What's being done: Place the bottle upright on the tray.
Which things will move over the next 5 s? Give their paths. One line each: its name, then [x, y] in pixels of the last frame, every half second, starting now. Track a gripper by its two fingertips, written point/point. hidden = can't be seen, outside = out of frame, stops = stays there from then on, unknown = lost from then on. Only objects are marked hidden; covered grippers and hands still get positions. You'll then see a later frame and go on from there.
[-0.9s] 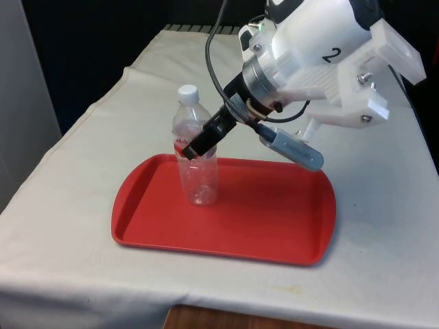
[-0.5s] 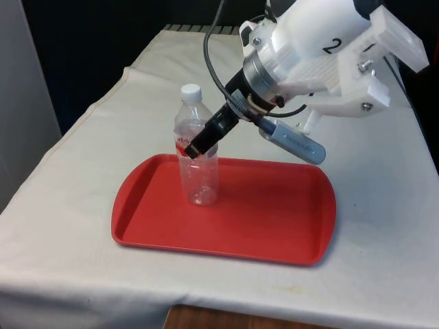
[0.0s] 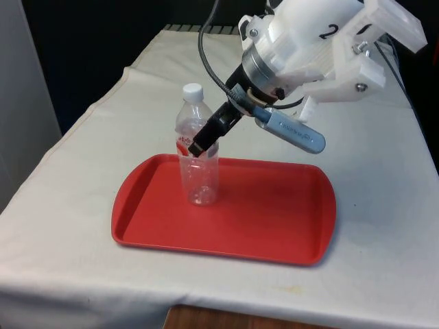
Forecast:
black robot gripper: [193, 151]/[204, 134] [199, 151]/[209, 132] [205, 151]/[215, 130] [212, 150]/[220, 128] [216, 143]/[224, 122] [219, 131]/[227, 112] [222, 119]/[229, 101] [224, 110]/[231, 94] [224, 104]/[232, 89] [225, 97]/[232, 84] [225, 88]/[232, 76]

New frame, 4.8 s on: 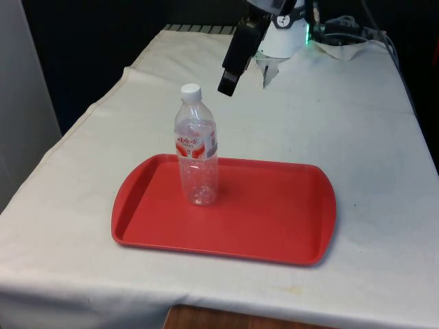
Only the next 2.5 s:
black robot gripper: [225, 93]/[232, 80] [225, 82]/[232, 71] [224, 71]/[231, 62] [223, 62]/[230, 54] [221, 53]/[228, 47] [219, 46]/[227, 40]

